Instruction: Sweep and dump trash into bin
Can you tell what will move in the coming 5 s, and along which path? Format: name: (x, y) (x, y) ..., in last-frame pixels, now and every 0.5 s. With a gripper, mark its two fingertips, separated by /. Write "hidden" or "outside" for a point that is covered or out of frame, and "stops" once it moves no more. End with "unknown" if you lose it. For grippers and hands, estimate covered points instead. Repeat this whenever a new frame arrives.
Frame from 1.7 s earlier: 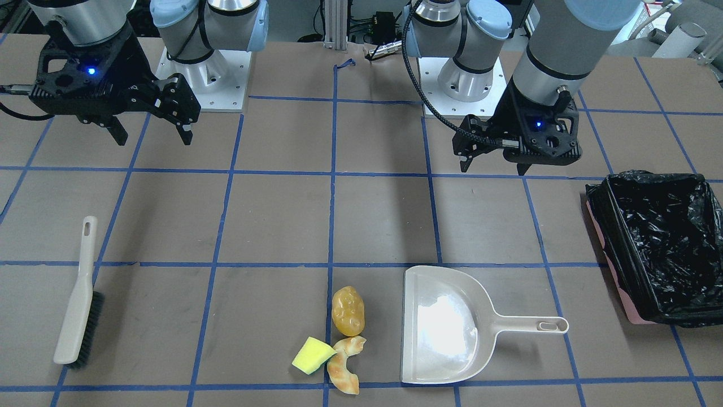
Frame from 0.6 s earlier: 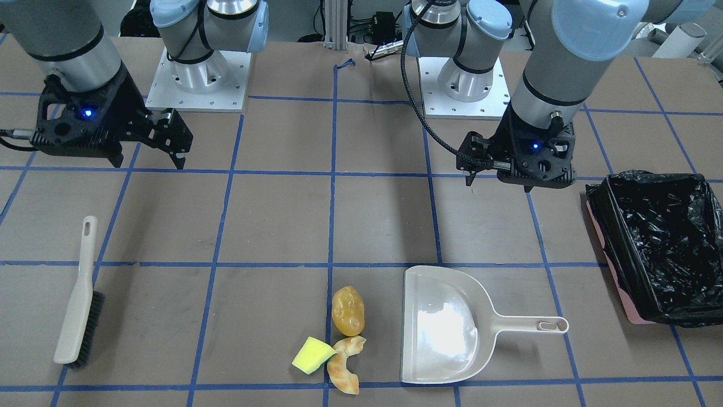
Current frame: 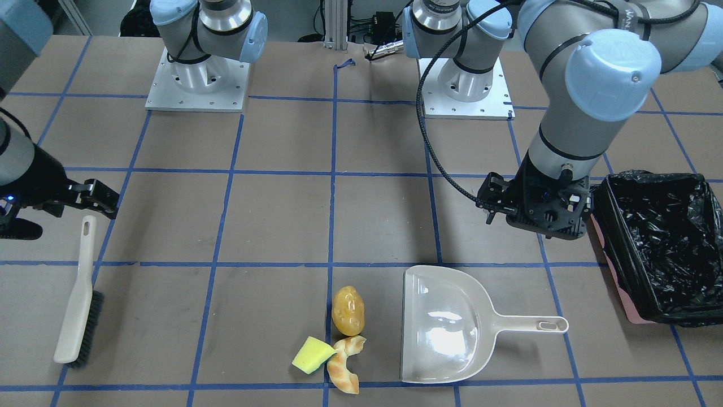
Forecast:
white hand brush: (79, 301) (79, 301) (79, 301) (79, 301) (79, 301) (78, 301) (82, 305) (108, 306) (158, 303) (209, 301) (244, 297)
robot's left gripper: (543, 233)/(489, 220) (550, 268)/(500, 247) (552, 305)/(513, 266) (551, 323)/(525, 284) (547, 334)/(528, 302) (547, 345)/(530, 313) (544, 344)/(525, 304) (544, 347)/(523, 302) (539, 347)/(520, 304) (532, 341)/(519, 308) (524, 338)/(516, 316)
robot's right gripper: (118, 214)/(67, 212) (96, 246)/(48, 247) (107, 247)/(63, 248) (106, 241)/(65, 243) (101, 241)/(76, 243) (96, 242)/(83, 243) (92, 245)/(79, 245) (123, 244)/(108, 244) (182, 244)/(168, 242) (232, 241)/(219, 239) (266, 234)/(254, 233)

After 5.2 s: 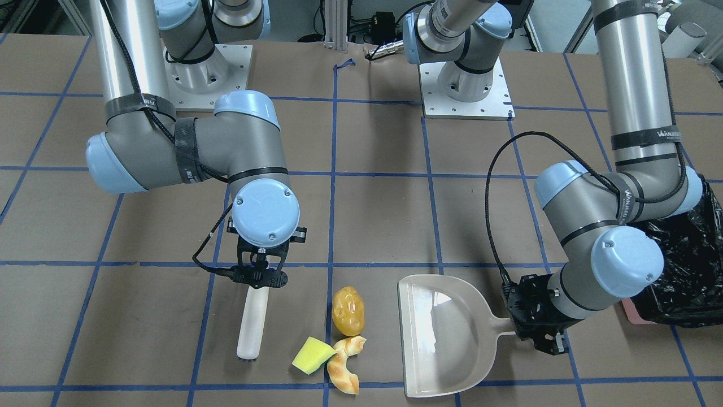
white hand brush: (255, 296) (262, 296) (269, 295) (275, 295) (275, 294) (276, 294) (278, 293) (279, 292) (280, 293) (282, 295) (286, 303)
robot's right gripper: (273, 235)/(261, 233) (285, 239)/(273, 237) (292, 237)/(280, 235) (295, 236)/(283, 233) (296, 236)/(284, 234) (296, 236)/(284, 234) (297, 235)/(286, 233) (298, 235)/(286, 232) (298, 236)/(286, 233) (301, 237)/(289, 235) (304, 246)/(292, 243)

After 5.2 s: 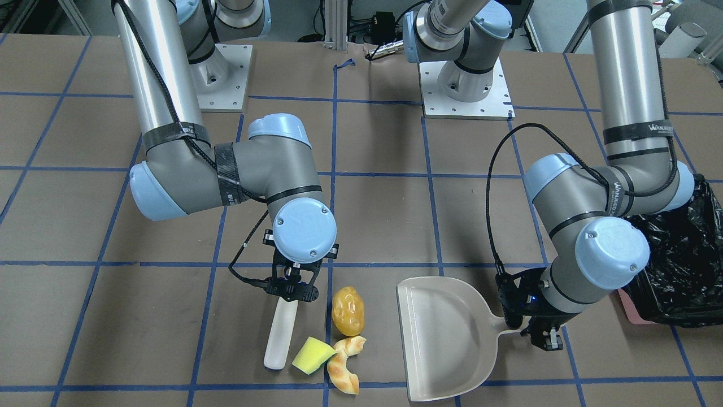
white hand brush: (287, 305) (298, 304) (312, 302) (325, 301) (335, 304) (344, 307) (355, 305) (365, 302) (374, 300) (385, 299) (399, 297)
yellow-brown potato: (348, 310) (348, 310) (349, 310) (352, 311) (361, 314) (370, 316) (381, 316) (389, 315) (398, 315) (410, 316) (424, 321)
yellow and green sponge: (313, 355) (315, 355) (325, 350) (336, 345) (345, 349) (354, 352) (366, 352) (376, 350) (385, 351) (395, 353) (409, 357)
curved croissant: (345, 364) (345, 364) (347, 365) (351, 367) (360, 368) (370, 370) (381, 374) (386, 376) (390, 378) (395, 382) (402, 385)
robot's right gripper: (306, 248)/(295, 246) (318, 248)/(306, 245) (333, 247)/(322, 244) (345, 248)/(334, 245) (352, 249)/(341, 246) (363, 254)/(352, 251) (375, 254)/(364, 251) (384, 250)/(373, 247) (392, 251)/(382, 248) (403, 251)/(392, 247) (416, 248)/(405, 245)

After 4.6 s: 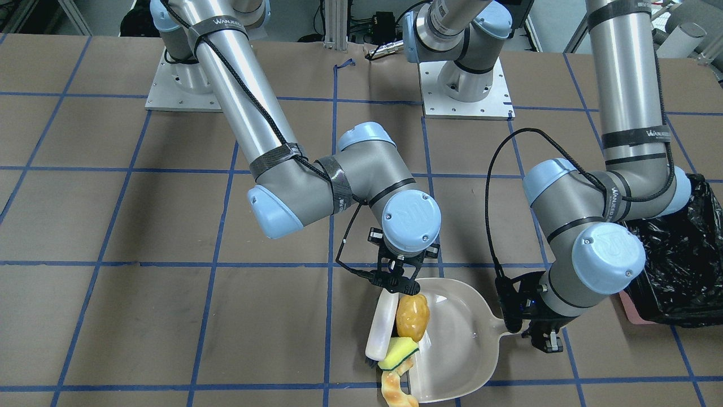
white hand brush: (387, 298) (402, 296) (417, 294) (431, 290) (440, 282) (448, 274) (427, 283) (393, 299) (377, 322) (362, 344) (351, 369)
yellow-brown potato: (412, 317) (427, 322) (442, 327) (455, 332) (457, 333) (460, 334) (458, 332) stops
yellow and green sponge: (398, 354) (411, 358) (425, 362) (435, 364) (432, 356) (428, 348) stops
curved croissant: (396, 383) (403, 385) (409, 387) (413, 387) (405, 386) (397, 384) stops
robot's right gripper: (405, 250)/(394, 247) (419, 247)/(408, 245) (434, 244)/(423, 241) (450, 242)/(439, 239) (470, 233)/(459, 231) (476, 223)/(464, 220) (446, 221)/(433, 219) (402, 238)/(389, 237) (366, 255)/(353, 256) (345, 277)/(333, 279) (334, 298)/(322, 300)

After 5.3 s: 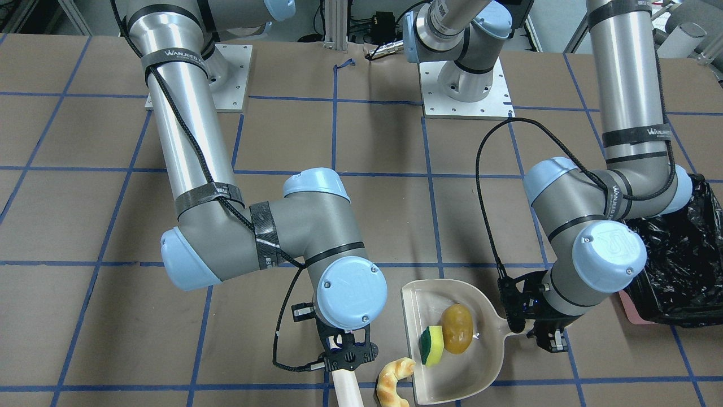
white hand brush: (347, 386) (348, 388) (350, 390) (360, 383) (373, 373) (386, 362) (401, 346) (415, 330) (428, 319) (401, 306) (351, 292)
yellow-brown potato: (458, 328) (457, 327) (456, 327) (456, 327) (456, 328) (457, 328) (460, 322) (464, 317) (464, 313) stops
yellow and green sponge: (430, 345) (430, 345) (430, 345) (431, 345) (431, 345) (436, 345) (453, 345) (469, 345) (475, 343) stops
curved croissant: (394, 383) (394, 383) (394, 383) (398, 382) (402, 380) (410, 377) (429, 372) (447, 367) (455, 364) stops
robot's right gripper: (334, 306)/(322, 308) (336, 314)/(323, 317) (341, 313)/(329, 315) (351, 308)/(339, 310) (365, 299)/(352, 301) (379, 290)/(367, 291) (395, 278)/(384, 280) (411, 267)/(400, 268) (428, 255)/(416, 256) (425, 249)/(413, 249) (376, 237)/(364, 235)

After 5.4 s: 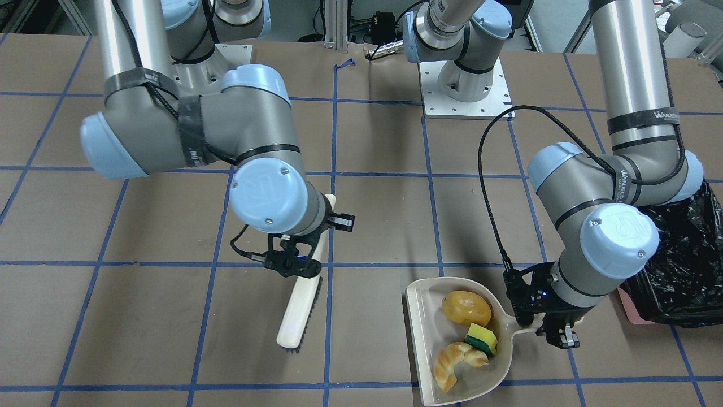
white hand brush: (307, 279) (233, 280) (158, 280) (83, 280) (77, 284) (75, 287) (77, 290) (83, 292) (89, 294) (87, 292) (84, 289)
white dustpan: (470, 336) (518, 320) (566, 304) (615, 288) (656, 262) (697, 236) (718, 219) (713, 215) (708, 211) (713, 201) (719, 190)
yellow-brown potato: (467, 308) (511, 291) (556, 275) (600, 259) (645, 233) (690, 206) (704, 200) (674, 223) (644, 247) stops
yellow and green sponge: (480, 339) (528, 321) (577, 303) (625, 285) hidden hidden hidden hidden (721, 209) (689, 213) (655, 217)
curved croissant: (456, 364) (506, 347) (556, 331) (606, 314) (651, 286) (697, 257) (720, 240) (713, 238) (707, 236) (686, 244) (663, 252)
robot's left gripper: (543, 332)/(537, 315) (567, 315)/(561, 298) (611, 296)/(602, 280) (683, 270)/(672, 255) outside outside outside outside outside outside outside
robot's right gripper: (311, 219)/(299, 216) (227, 222)/(215, 219) (144, 226)/(131, 224) (104, 222)/(91, 220) (89, 229)/(76, 228) (91, 230)/(78, 229) (99, 231)/(86, 231) (103, 232)/(90, 232) (105, 233)/(91, 233) (111, 233)/(82, 233) (112, 233)/(82, 233)

